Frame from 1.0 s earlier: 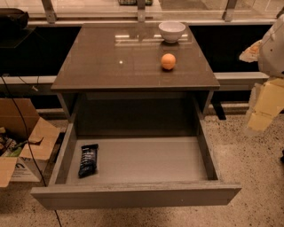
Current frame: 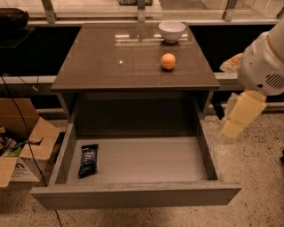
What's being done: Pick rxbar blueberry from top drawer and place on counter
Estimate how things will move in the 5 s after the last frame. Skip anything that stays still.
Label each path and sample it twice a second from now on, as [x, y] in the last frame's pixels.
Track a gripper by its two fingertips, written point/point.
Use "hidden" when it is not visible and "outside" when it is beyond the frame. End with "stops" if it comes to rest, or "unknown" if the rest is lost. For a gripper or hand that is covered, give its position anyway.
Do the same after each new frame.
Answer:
robot gripper: [224, 140]/[221, 68] [183, 145]/[187, 82] [162, 150]/[166, 91] [148, 153]/[153, 98] [134, 153]/[141, 103] [117, 157]/[126, 109] [101, 163]/[111, 117] [89, 168]/[101, 124] [82, 174]/[93, 132] [81, 173]/[94, 135] [81, 172]/[94, 138]

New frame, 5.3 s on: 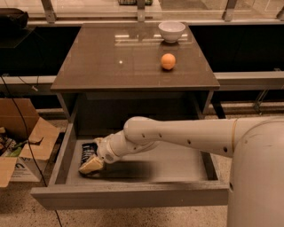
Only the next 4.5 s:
dark blue snack bar: [89, 159] [90, 158] [91, 154] [97, 145] [105, 133] [114, 116] [120, 87] [115, 69] [112, 61] [110, 59]
robot gripper: [81, 171]/[94, 141] [82, 166]/[94, 141] [86, 157]/[95, 141] [95, 141]/[100, 131] [104, 126]/[107, 117] [112, 106]/[115, 97] [118, 78]/[120, 69] [113, 59]/[115, 51] [109, 51]/[112, 44] [108, 49]/[110, 43]

